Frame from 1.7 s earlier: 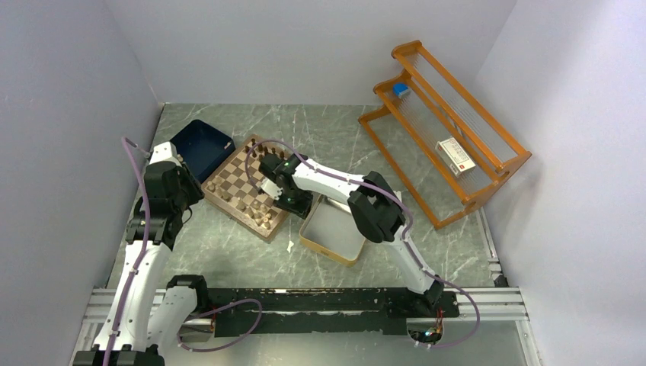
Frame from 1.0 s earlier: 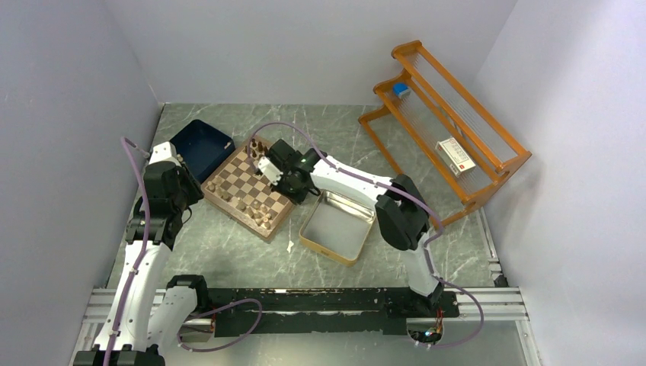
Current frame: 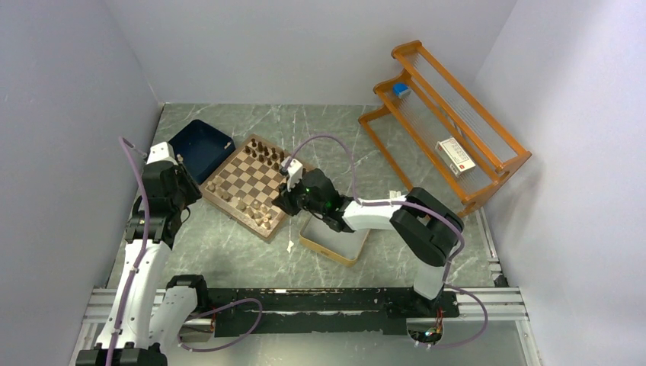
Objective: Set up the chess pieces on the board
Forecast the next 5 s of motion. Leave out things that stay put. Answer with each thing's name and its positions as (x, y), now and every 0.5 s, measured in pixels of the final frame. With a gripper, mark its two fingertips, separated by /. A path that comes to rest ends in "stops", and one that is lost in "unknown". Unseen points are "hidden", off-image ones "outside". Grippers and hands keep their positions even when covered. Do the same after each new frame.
robot's left gripper: (185, 187)/(194, 184) (185, 187)/(194, 184) (184, 187)/(194, 184) (185, 187)/(194, 184) (188, 188)/(197, 184) (212, 188)/(219, 184) (222, 204)/(229, 200) (216, 205)/(223, 201) (212, 203)/(219, 198) stops
robot's right gripper: (273, 201)/(275, 199) (272, 207)/(274, 205) (271, 210)/(273, 208) (269, 211)/(274, 207) (270, 205)/(274, 198) (269, 205)/(270, 197) (271, 211)/(269, 204) (268, 219)/(265, 211) stops

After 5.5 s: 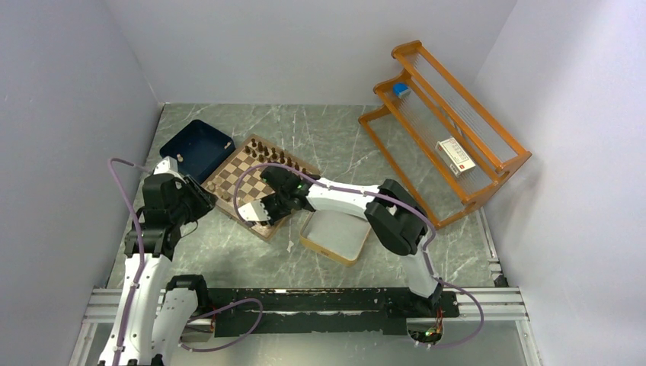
light wooden chess piece: hidden hidden (265, 194) hidden hidden (300, 210) hidden hidden hidden (262, 152) (263, 148)
robot's left gripper: (207, 201)/(214, 196) (211, 199)/(219, 195) (238, 193)/(243, 192) (243, 190)/(249, 189) (228, 186)/(237, 185) (204, 185)/(230, 181) (190, 185)/(216, 179) (187, 187)/(212, 179) (189, 187)/(212, 179) (212, 165)/(230, 164) (232, 152)/(239, 150)
robot's right gripper: (268, 216)/(266, 212) (272, 207)/(270, 203) (273, 192)/(271, 187) (270, 191)/(268, 187) (278, 190)/(281, 183) (293, 191)/(295, 185) (298, 215)/(299, 208) (295, 218)/(295, 212) (294, 216)/(295, 213) (269, 164)/(272, 163) (263, 137)/(264, 138)

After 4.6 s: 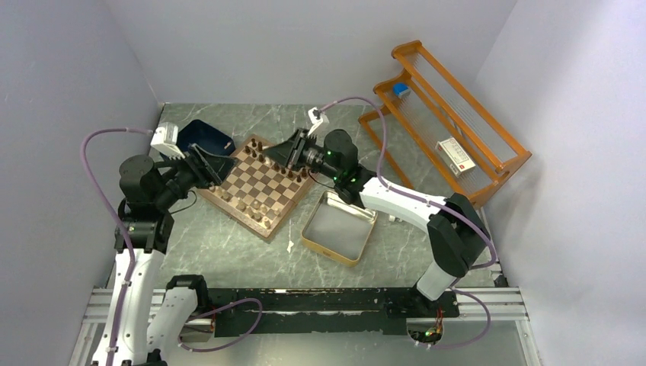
robot's left gripper: (221, 159)/(235, 158) (236, 147)/(240, 145) (255, 149)/(258, 147) (253, 150)/(257, 147) (256, 150)/(259, 147) (255, 148)/(256, 148) (252, 148)/(254, 147) (236, 144)/(240, 143) (224, 172)/(228, 172) (226, 190)/(229, 190) (229, 195)/(233, 195)
robot's right gripper: (264, 152)/(266, 152) (265, 138)/(265, 140) (262, 141)/(262, 143) (263, 139)/(262, 141) (259, 139)/(258, 141) (258, 140)/(257, 142) (260, 148)/(260, 149) (274, 156)/(277, 163) (277, 179)/(294, 173) (287, 192)/(308, 183) (292, 190)/(314, 181)

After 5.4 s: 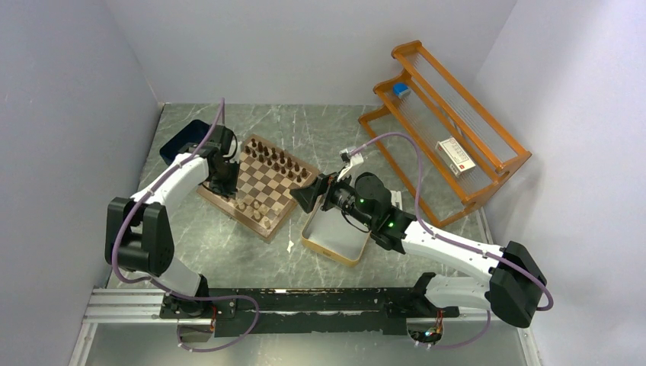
robot's left gripper: (231, 196)/(234, 197) (231, 199)/(235, 199) (231, 198)/(235, 199) (231, 198)/(235, 199) (230, 198)/(236, 199) (227, 182)/(236, 182) (235, 178)/(241, 178) (212, 175)/(221, 174) (197, 184)/(208, 181) stops
robot's right gripper: (291, 190)/(313, 181) (292, 191)/(313, 182) (292, 192)/(314, 183) (292, 193)/(314, 184) (293, 193)/(314, 185) (287, 201)/(305, 190) (279, 200)/(286, 194) (249, 190)/(260, 180) (237, 202)/(246, 187) (236, 204)/(242, 193) (236, 205)/(239, 198)

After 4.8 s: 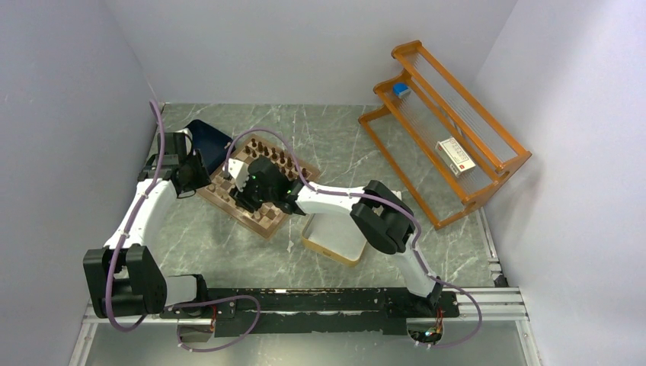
robot's left gripper: (196, 184)/(208, 181) (196, 184)/(208, 181) (196, 184)/(208, 181) (196, 184)/(208, 181) (196, 185)/(208, 181) (196, 184)/(208, 180) (192, 174)/(220, 167) (211, 181)/(237, 180) stops
robot's right gripper: (236, 205)/(240, 196) (236, 205)/(239, 199) (236, 205)/(239, 201) (237, 204)/(239, 200) (238, 203)/(242, 197) (238, 204)/(244, 196) (263, 193)/(269, 184) (279, 213)/(282, 206) (277, 216)/(279, 211) (274, 220)/(275, 216) (272, 220)/(273, 216)

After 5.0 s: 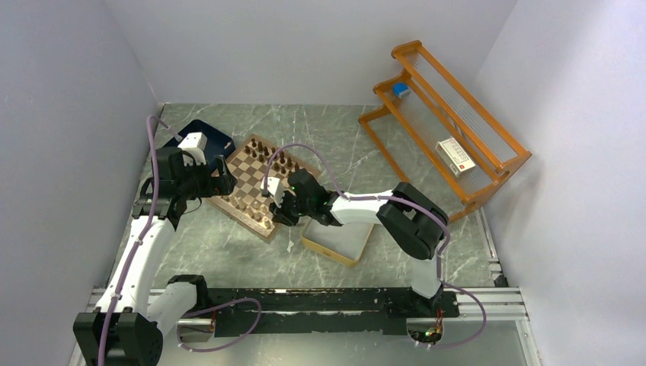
robot's right gripper: (272, 220)/(273, 216) (274, 206)/(275, 204) (275, 203)/(276, 201) (273, 209)/(274, 207) (274, 208)/(275, 207) (274, 213)/(276, 210) (271, 222)/(273, 218) stops

